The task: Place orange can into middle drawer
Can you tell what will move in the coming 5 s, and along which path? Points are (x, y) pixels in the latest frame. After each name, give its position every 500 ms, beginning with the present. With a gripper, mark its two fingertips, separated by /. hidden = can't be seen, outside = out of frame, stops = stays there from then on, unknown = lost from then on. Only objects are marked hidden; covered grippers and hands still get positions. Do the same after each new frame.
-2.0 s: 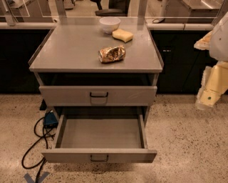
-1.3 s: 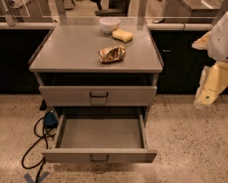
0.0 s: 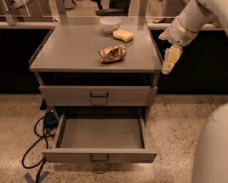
robot gripper: (159, 37)/(165, 73) (145, 33)/(151, 66) (135, 31)/(141, 63) (130, 30)/(136, 63) (127, 32)/(133, 65) (124, 34)/(130, 67) (118, 36)/(125, 68) (115, 36)/(122, 68) (110, 36)/(117, 68) (109, 41)/(115, 66) (109, 45)/(112, 60)

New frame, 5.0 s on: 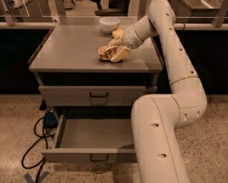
orange can: (110, 53) (111, 52) (113, 51) (129, 33) (137, 13) (138, 2) (138, 4) (130, 16) (123, 44) (127, 60) (126, 62)
robot gripper: (109, 45)/(112, 60) (110, 44)/(112, 59) (112, 43)/(115, 59) (129, 23)/(130, 43) (137, 7)/(138, 24) (138, 0)/(140, 14) (140, 0)/(140, 19) (133, 3)/(130, 33) (125, 31)/(123, 61) (127, 46)/(125, 74) (126, 49)/(124, 76)

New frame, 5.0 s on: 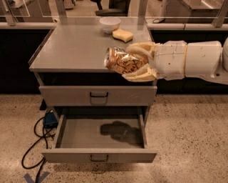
orange can: (126, 62) (129, 80) (132, 86) (134, 92) (136, 106) (134, 120) (128, 132) (126, 132) (120, 132) (115, 132) (112, 133)
robot gripper: (126, 49)/(124, 76) (129, 69)/(128, 92) (132, 76)/(131, 97) (134, 81)/(133, 102) (136, 97)/(135, 116) (135, 111)/(134, 129) (129, 124)/(128, 140) (126, 124)/(125, 141) (120, 124)/(120, 140) (116, 124)/(115, 139) (113, 125)/(112, 140)

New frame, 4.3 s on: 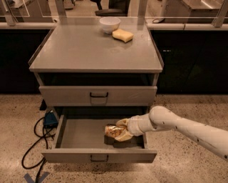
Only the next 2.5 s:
orange can: (116, 131) (113, 132) (110, 134) (107, 134) (108, 134) (116, 136)
robot gripper: (116, 123)/(116, 139) (114, 124)/(113, 140) (111, 125)/(110, 141) (109, 127)/(108, 141) (109, 127)/(107, 141) (112, 120)/(109, 146)

